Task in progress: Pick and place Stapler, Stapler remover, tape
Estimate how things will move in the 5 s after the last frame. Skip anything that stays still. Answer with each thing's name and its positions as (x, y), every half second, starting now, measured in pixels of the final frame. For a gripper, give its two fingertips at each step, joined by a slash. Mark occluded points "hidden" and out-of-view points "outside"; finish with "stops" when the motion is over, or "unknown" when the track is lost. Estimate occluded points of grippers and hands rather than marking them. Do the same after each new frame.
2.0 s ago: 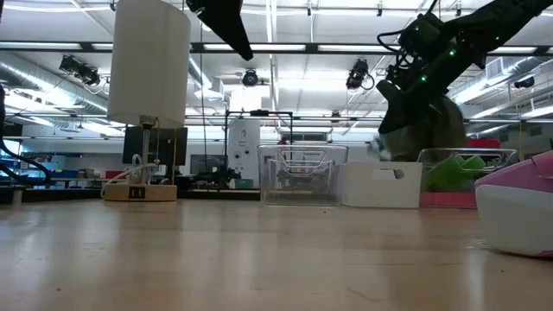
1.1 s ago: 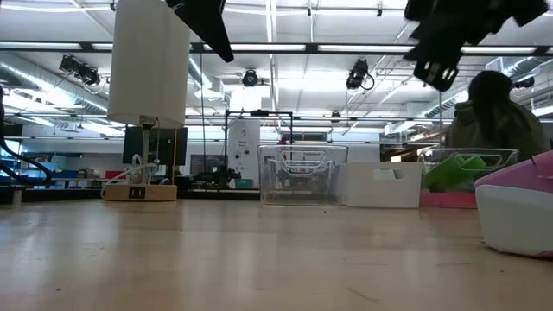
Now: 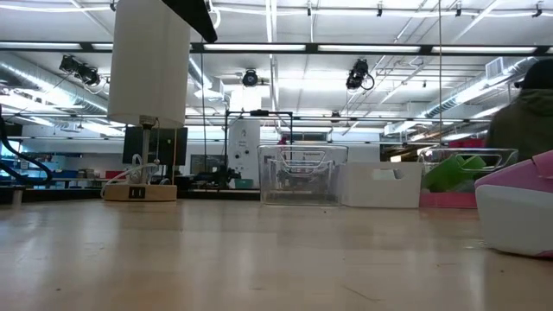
pink and white stapler: (524, 206) (524, 206) (524, 206) (522, 206) (523, 202) (498, 183) (430, 147) (363, 110) (319, 102) (314, 136) (311, 164)
robot's left gripper: (214, 40)/(213, 38) (213, 39)/(212, 37) (213, 39)/(212, 37) (212, 40)/(211, 38) (212, 39)/(210, 37) (211, 38)/(209, 36) (211, 38)/(209, 36) (209, 39)/(206, 36) (204, 41)/(200, 39) (211, 48)/(208, 48) (213, 51)/(209, 50)
robot's right gripper: outside outside outside outside outside outside outside (381, 80)/(384, 91) (323, 96)/(330, 100) (313, 133)/(319, 136) (317, 162)/(324, 164)

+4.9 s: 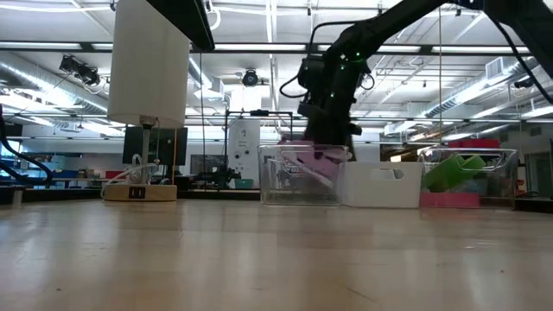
pink and white stapler: (312, 162) (309, 168) (290, 194) stops
robot's left gripper: (212, 50)/(209, 50) (213, 51)/(209, 51) (213, 51)/(210, 51) (190, 60)/(187, 58) (70, 124)/(60, 124) outside outside outside outside outside outside
robot's right gripper: (317, 157)/(324, 159) (312, 162)/(319, 165) (299, 156)/(310, 161) (282, 90)/(287, 100) (282, 16)/(282, 37) (287, 40)/(290, 54) (291, 50)/(293, 62) (292, 72)/(295, 82) stops

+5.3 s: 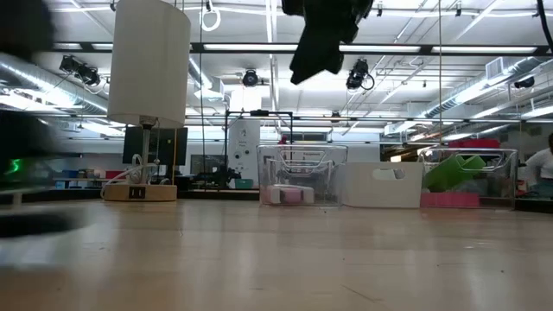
black stapler: (26, 207) (132, 154) (238, 101) (276, 113) (285, 143) (287, 166) (299, 180) (303, 184) stops
robot's left gripper: outside (125, 124)/(118, 122) (227, 107)/(229, 105) (262, 118)/(267, 114) (286, 149)/(292, 146) (279, 177)/(286, 176) (284, 173)/(298, 170) (283, 139)/(294, 132) (250, 89)/(249, 74) (206, 119)/(197, 101) (208, 107)/(198, 90)
robot's right gripper: (292, 68)/(293, 80) (336, 136)/(335, 143) (342, 146)/(340, 153) (335, 144)/(333, 149) (330, 141)/(329, 146) (322, 136)/(320, 141) (315, 132)/(314, 137) (314, 131)/(313, 137) (272, 109)/(273, 111) (271, 114)/(273, 116) (260, 87)/(263, 90)

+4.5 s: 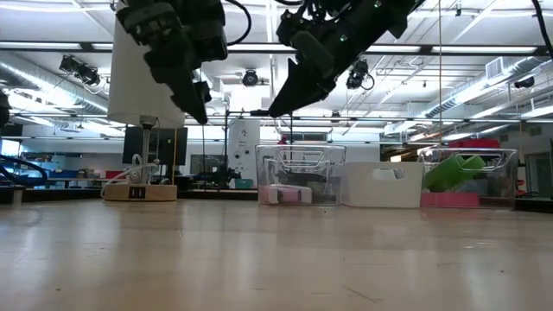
robot's left gripper: (206, 119)/(197, 101) (208, 107)/(198, 90) (172, 61)/(154, 43) (135, 57)/(111, 41) (129, 53)/(103, 37) (109, 40)/(71, 20) (104, 38)/(63, 17) (113, 44)/(77, 24) (128, 56)/(102, 37) (133, 60)/(106, 42) (128, 56)/(97, 39)
robot's right gripper: (271, 114)/(273, 116) (260, 87)/(263, 90) (336, 31)/(336, 37) (401, 94)/(398, 98) (429, 103)/(425, 106) (448, 31)/(441, 38) (448, 36)/(441, 43) (461, 65)/(450, 71) stops

